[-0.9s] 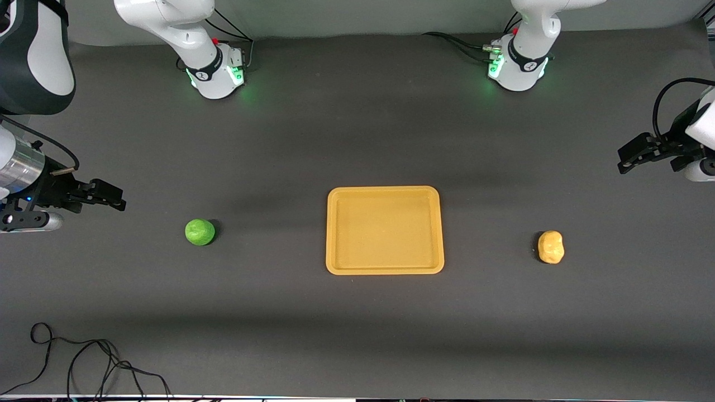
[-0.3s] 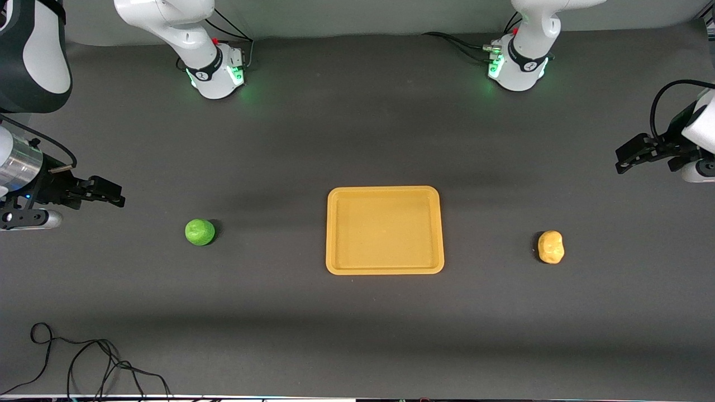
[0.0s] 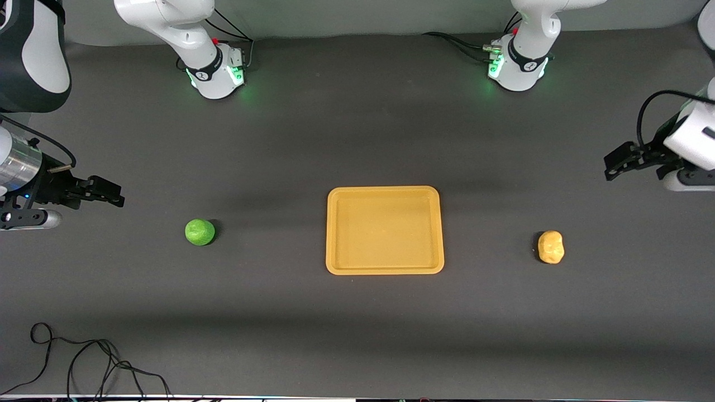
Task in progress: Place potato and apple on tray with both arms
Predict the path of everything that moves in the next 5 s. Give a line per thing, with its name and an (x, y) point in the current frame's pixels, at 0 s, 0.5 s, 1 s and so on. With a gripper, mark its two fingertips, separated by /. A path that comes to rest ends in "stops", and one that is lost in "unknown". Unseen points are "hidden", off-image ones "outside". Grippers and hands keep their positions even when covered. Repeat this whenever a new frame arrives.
green apple: (200, 232) (200, 232) (200, 232) (200, 232) (200, 232) (200, 232) (197, 231) (174, 219) (152, 208) (194, 208) (243, 211)
yellow potato: (551, 247) (551, 247) (551, 247) (551, 247) (550, 247) (542, 244) (519, 234) (474, 230) (429, 227) (423, 225) (419, 223)
robot's left gripper: (609, 177)/(657, 176) (591, 214)/(634, 213) (557, 248)/(592, 248) (544, 255)/(576, 255) (536, 253)/(565, 253) (538, 253)/(558, 253) (500, 239)/(522, 238) (429, 224)/(448, 220) (407, 226)/(426, 222) (408, 235)/(438, 229) (517, 233)/(557, 230)
robot's right gripper: (81, 205)/(121, 203) (82, 204)/(122, 202) (102, 209)/(140, 207) (125, 214)/(160, 212) (156, 220)/(188, 218) (178, 225)/(206, 225) (190, 231)/(217, 231) (189, 233)/(211, 233) (144, 208)/(172, 208) (153, 213)/(180, 213) (244, 208)/(271, 210)

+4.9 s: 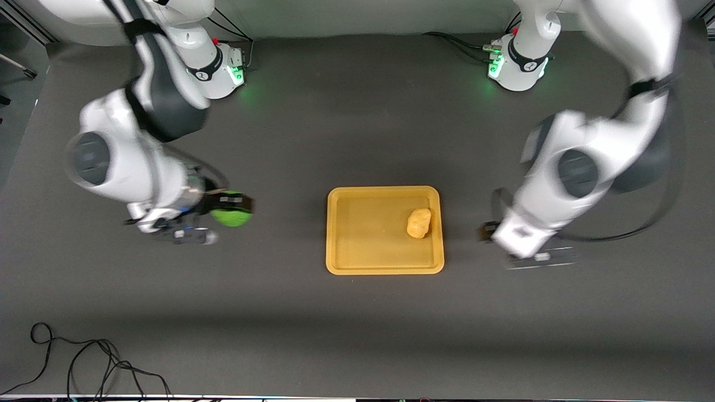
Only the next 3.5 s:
green apple: (231, 209) (290, 218) (349, 228) (362, 231) stops
robot's left gripper: (487, 240)/(525, 235) (590, 194)/(635, 190) (610, 188)/(656, 185) (618, 187)/(664, 186) (613, 187)/(659, 186) stops
robot's right gripper: (221, 208)/(248, 210) (319, 219)/(343, 224) (349, 226)/(372, 232) (354, 226)/(376, 232) (345, 229)/(374, 238) (273, 211)/(308, 219) (139, 218)/(178, 225) (80, 199)/(120, 206)

